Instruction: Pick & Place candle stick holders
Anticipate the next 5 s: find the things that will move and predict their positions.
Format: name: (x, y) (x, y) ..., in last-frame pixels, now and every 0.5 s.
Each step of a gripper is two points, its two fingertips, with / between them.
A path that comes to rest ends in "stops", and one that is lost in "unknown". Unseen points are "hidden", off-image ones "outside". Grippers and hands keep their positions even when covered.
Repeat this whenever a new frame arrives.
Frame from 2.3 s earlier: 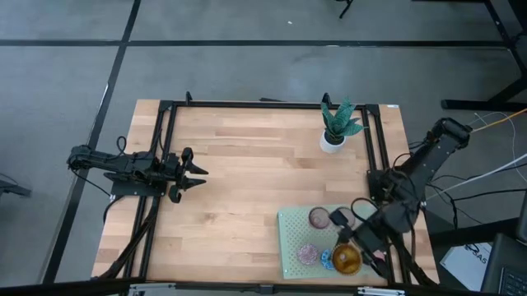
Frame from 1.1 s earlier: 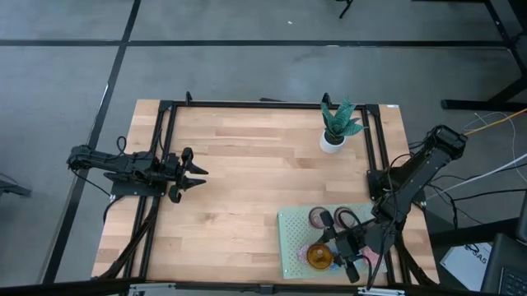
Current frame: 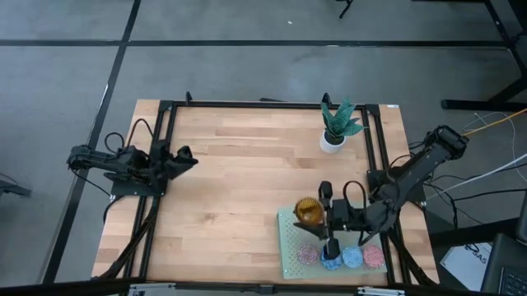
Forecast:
amber glass candle holder: (309, 212) (299, 201) (292, 197) (291, 198) (290, 199) (286, 201) (282, 203) (277, 205) (284, 211) (290, 217) (290, 221)
robot's left gripper: (199, 162)/(194, 166) (204, 163)/(201, 170) (237, 172)/(233, 182) (278, 189)/(273, 198) (286, 206)/(280, 215) (285, 207)/(284, 208) (272, 211)/(272, 212) (272, 212)/(272, 213) (286, 218)/(285, 219) (286, 222)/(286, 223) (285, 226)/(284, 227)
robot's right gripper: (294, 223)/(294, 213) (286, 211)/(287, 202) (283, 211)/(284, 203) (284, 214)/(284, 206) (284, 214)/(284, 207) (284, 215)/(284, 208) (288, 225)/(287, 214) (286, 192)/(287, 182) (287, 178)/(289, 168) (287, 170)/(291, 159) (287, 169)/(291, 159)

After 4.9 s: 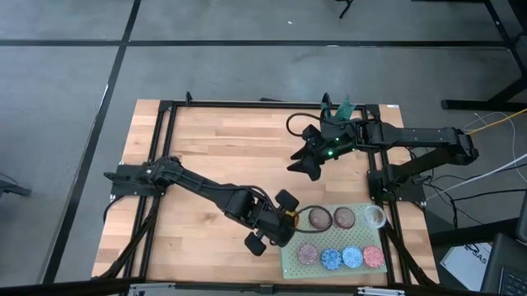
robot's left gripper: (285, 226)/(284, 227) (285, 226)/(284, 227) (290, 224)/(285, 230) (291, 217)/(287, 227) (280, 211)/(278, 222) (251, 184)/(250, 195) (229, 163)/(229, 173) (200, 140)/(200, 148) (201, 140)/(202, 147) (204, 149)/(204, 156) (206, 155)/(206, 163)
robot's right gripper: (287, 169)/(291, 159) (287, 169)/(290, 158) (287, 169)/(290, 158) (287, 169)/(290, 158) (288, 169)/(291, 158) (319, 165)/(319, 151) (337, 171)/(333, 157) (348, 179)/(340, 163) (339, 183)/(334, 167) (330, 165)/(332, 151) (330, 166)/(332, 151)

